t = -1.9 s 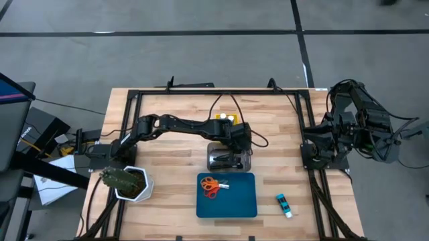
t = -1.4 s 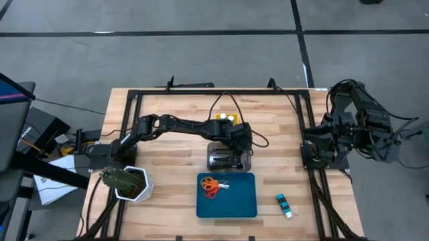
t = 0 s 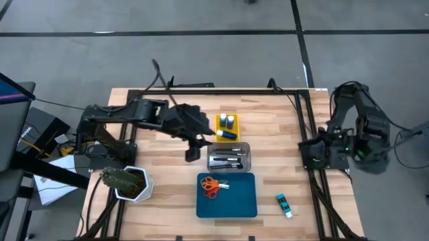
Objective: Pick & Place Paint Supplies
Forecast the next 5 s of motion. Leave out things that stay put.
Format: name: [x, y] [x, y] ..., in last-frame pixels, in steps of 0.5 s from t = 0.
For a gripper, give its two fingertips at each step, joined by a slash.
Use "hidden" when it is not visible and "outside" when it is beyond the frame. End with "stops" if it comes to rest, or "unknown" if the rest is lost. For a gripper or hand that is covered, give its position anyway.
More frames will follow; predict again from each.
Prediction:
teal glue stick: [284, 206] [284, 206] [284, 206] [284, 206] [284, 206] [284, 206] [284, 205] [286, 205] [271, 185] [249, 169] [233, 176]
robot's left gripper: [213, 134]/[214, 142] [199, 138]/[199, 147] [191, 147]/[192, 154] [193, 153]/[192, 160] [195, 148]/[194, 155] [196, 146]/[195, 153] [196, 145]/[195, 152] [196, 145]/[195, 151] [201, 147]/[199, 157] [222, 149]/[219, 166] [224, 159]/[219, 174]
robot's right gripper: [299, 147]/[298, 144] [290, 171]/[293, 169] [280, 204]/[284, 202] [286, 216]/[290, 214] [285, 217]/[294, 213] [286, 215]/[294, 210] [286, 214]/[293, 210] [289, 213]/[293, 210] [275, 195]/[278, 192] [254, 175]/[254, 171] [239, 189]/[239, 185]

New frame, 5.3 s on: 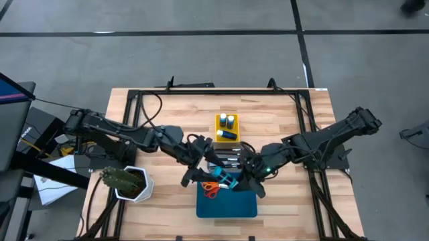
teal glue stick: [227, 179] [227, 179] [227, 179] [224, 179] [214, 180] [223, 174] [227, 169] [228, 158] [229, 146] [230, 141] [229, 141]
robot's left gripper: [225, 167]/[218, 181] [225, 172]/[219, 186] [225, 172]/[220, 182] [222, 175]/[220, 181] [211, 176]/[210, 181] [219, 168]/[218, 171] [221, 163]/[220, 166] [223, 150]/[223, 151] [223, 139]/[222, 139] stops
robot's right gripper: [233, 190]/[233, 186] [234, 189]/[234, 185] [234, 189]/[234, 185] [233, 189]/[233, 184] [232, 182]/[229, 174] [245, 152]/[242, 141] [237, 155]/[236, 141] [240, 156]/[241, 142] [241, 151]/[243, 137] [241, 150]/[243, 136] [238, 147]/[241, 133]

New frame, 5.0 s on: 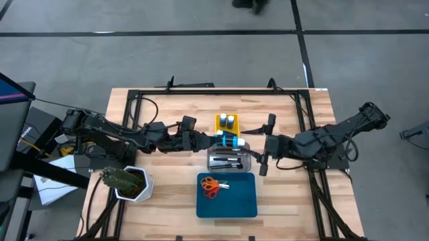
teal glue stick: [229, 141] [230, 142] [230, 143] [234, 138] [241, 130] [240, 123] [227, 124] [220, 123] [225, 123] hidden hidden
robot's left gripper: [222, 139]/[221, 139] [222, 139]/[221, 139] [223, 140]/[221, 140] [223, 144]/[221, 146] [220, 151]/[218, 156] [190, 136]/[184, 144] [159, 108]/[155, 116] [159, 104]/[157, 112] [160, 102]/[159, 109] [165, 103]/[164, 110] [166, 103]/[164, 110]
robot's right gripper: [238, 147]/[241, 133] [235, 149]/[236, 137] [237, 148]/[238, 140] [238, 147]/[239, 140] [252, 134]/[253, 127] [249, 119]/[251, 114] [230, 118]/[232, 114] [219, 123]/[222, 119] [224, 120]/[227, 117] stops

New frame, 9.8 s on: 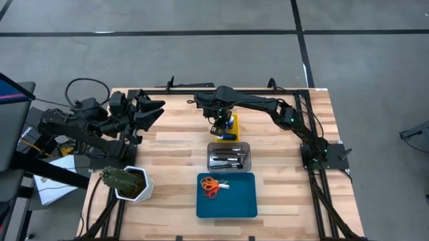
robot's left gripper: [165, 102]/[163, 109] [165, 102]/[163, 109] [165, 102]/[164, 109] [166, 101]/[165, 108] [168, 103]/[168, 110] [187, 113]/[189, 120] [216, 122]/[218, 134] [220, 133]/[221, 146] [219, 130]/[220, 140] stops
robot's right gripper: [223, 127]/[225, 123] [223, 130]/[226, 123] [221, 127]/[225, 121] [214, 118]/[218, 111] [229, 115]/[231, 108] [256, 113]/[261, 105] [268, 114]/[272, 106] [270, 119]/[274, 112] [271, 120]/[275, 112] [274, 118]/[278, 110] [274, 118]/[278, 110]

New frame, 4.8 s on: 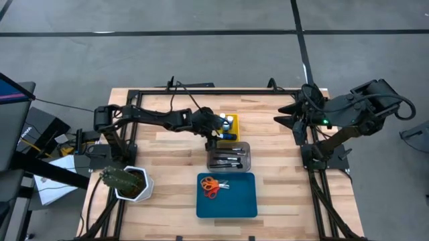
dark blue glue stick: [227, 137] [227, 137] [227, 137] [227, 137] [227, 137] [227, 137] [227, 137] [227, 137] [225, 135] [223, 134] [193, 135]
robot's left gripper: [220, 131]/[222, 140] [219, 131]/[221, 140] [219, 131]/[221, 140] [219, 131]/[220, 140] [219, 131]/[220, 140] [219, 130]/[220, 139] [219, 131]/[220, 140] [220, 133]/[220, 140] [220, 135]/[220, 139] [220, 132]/[220, 136] [189, 132]/[189, 136]

